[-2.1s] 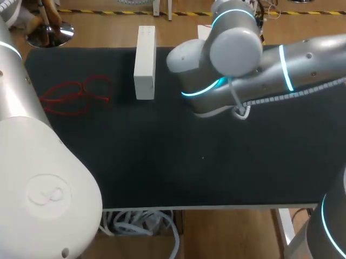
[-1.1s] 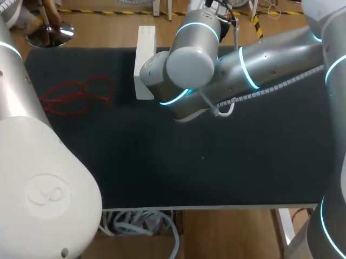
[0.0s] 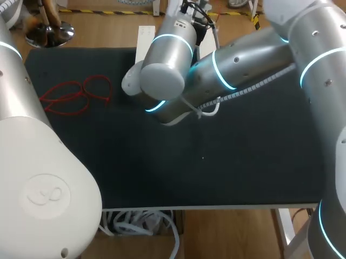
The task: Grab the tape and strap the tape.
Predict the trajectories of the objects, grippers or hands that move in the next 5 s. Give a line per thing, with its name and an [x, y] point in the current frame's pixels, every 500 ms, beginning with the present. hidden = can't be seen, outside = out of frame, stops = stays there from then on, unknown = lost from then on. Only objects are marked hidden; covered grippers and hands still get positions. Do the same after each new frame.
robot's right gripper: outside outside outside outside outside outside outside outside [196, 0] [195, 0] outside

